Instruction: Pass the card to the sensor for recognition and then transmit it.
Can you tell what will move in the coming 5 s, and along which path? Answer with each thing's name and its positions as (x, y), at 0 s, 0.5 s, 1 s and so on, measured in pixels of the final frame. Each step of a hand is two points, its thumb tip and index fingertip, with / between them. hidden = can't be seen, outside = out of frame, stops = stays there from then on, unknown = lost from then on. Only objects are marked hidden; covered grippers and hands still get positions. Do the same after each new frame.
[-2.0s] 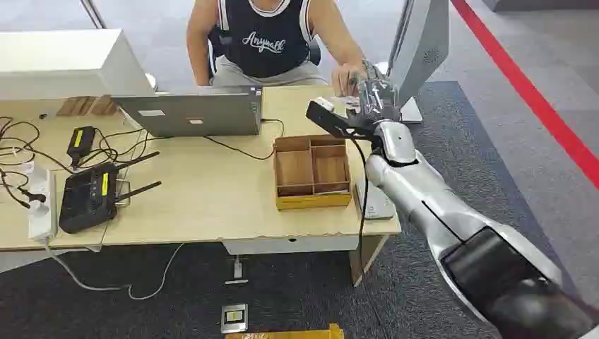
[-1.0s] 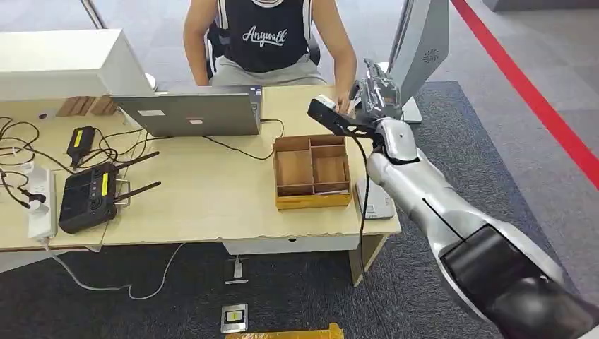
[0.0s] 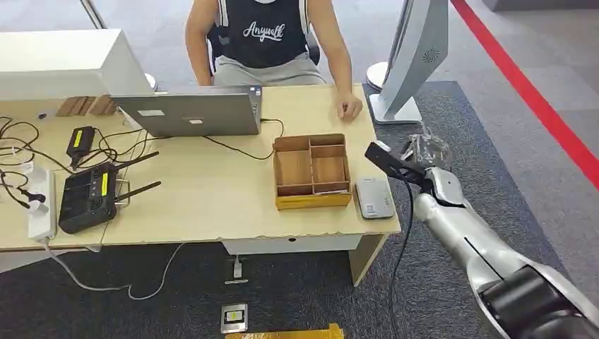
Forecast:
white printed card: (407, 150) (385, 174) (378, 185) (378, 185) (376, 179) (366, 150) (356, 121) (347, 99) (341, 101) (336, 103) (331, 105)
robot hand: (409, 155)/(405, 149) (387, 174)/(384, 169) (383, 186)/(379, 182) (383, 186)/(379, 181) (380, 180)/(377, 175) (369, 151)/(364, 146) (357, 122)/(352, 117) (346, 100)/(341, 94) (339, 105)/(336, 97) (333, 110)/(331, 100) (328, 115)/(330, 96)
human hand: (339, 112)/(343, 120) (339, 112)/(343, 121) (338, 112)/(343, 121) (338, 112)/(343, 121) (339, 111)/(344, 119) (342, 103)/(348, 110) (345, 95)/(353, 102) (347, 89)/(355, 95) (338, 93)/(346, 99) (330, 96)/(338, 102) (328, 100)/(336, 105)

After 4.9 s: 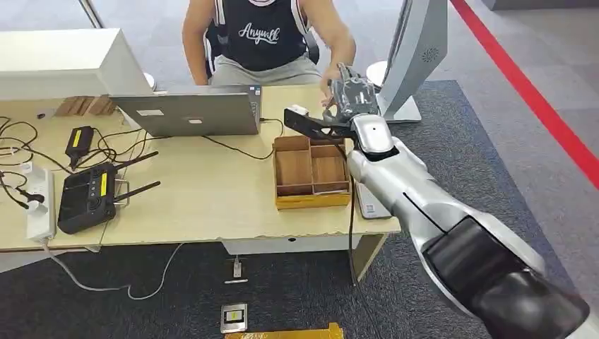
white printed card: (331, 105) hidden hidden (348, 115) stops
robot hand: (328, 114)/(328, 102) (328, 118)/(338, 70) (324, 105)/(328, 58) (316, 159)/(312, 114) (317, 163)/(312, 118) (315, 181)/(311, 137) (313, 208)/(309, 166) (314, 219)/(309, 175) (315, 221)/(311, 174) (316, 216)/(315, 164) (317, 219)/(316, 168)
human hand: (324, 99)/(331, 105) (344, 102)/(353, 108) (348, 103)/(357, 109) stops

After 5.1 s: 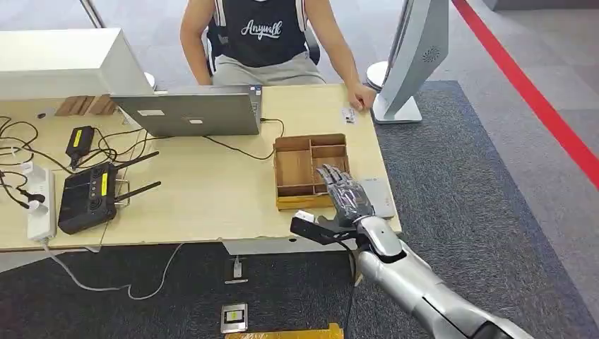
robot hand: (317, 219)/(316, 169) (319, 220)/(318, 170) (320, 203)/(324, 152) (324, 198)/(329, 148) (325, 197)/(330, 148) (323, 203)/(326, 155) (321, 208)/(322, 161) (320, 208)/(321, 161) (321, 208)/(322, 161) (323, 206)/(324, 167) (325, 203)/(325, 182)

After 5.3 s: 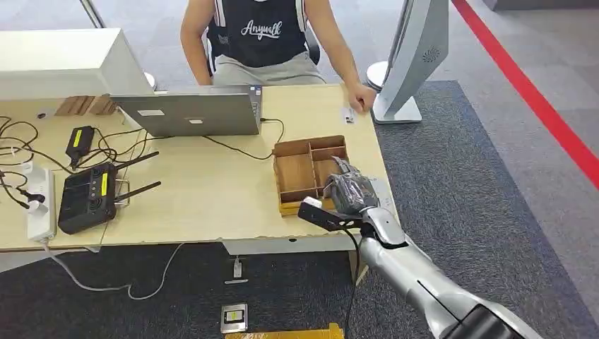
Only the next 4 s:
thin white card: (329, 196) (330, 186) (335, 161) (342, 113) (329, 80) (318, 84) (319, 93) hidden hidden
robot hand: (327, 201)/(325, 191) (330, 191)/(328, 179) (337, 165)/(334, 152) (347, 115)/(343, 105) (334, 80)/(328, 68) (324, 85)/(320, 74) (324, 94)/(320, 83) (328, 100)/(330, 64) (331, 101)/(337, 50)
human hand: (350, 103)/(360, 111) (350, 103)/(360, 110) (340, 94)/(351, 105) (321, 77)/(336, 94) (314, 73)/(329, 85) (310, 83)/(319, 91) (312, 93)/(322, 98) (316, 97)/(326, 105) (317, 120)/(327, 127)

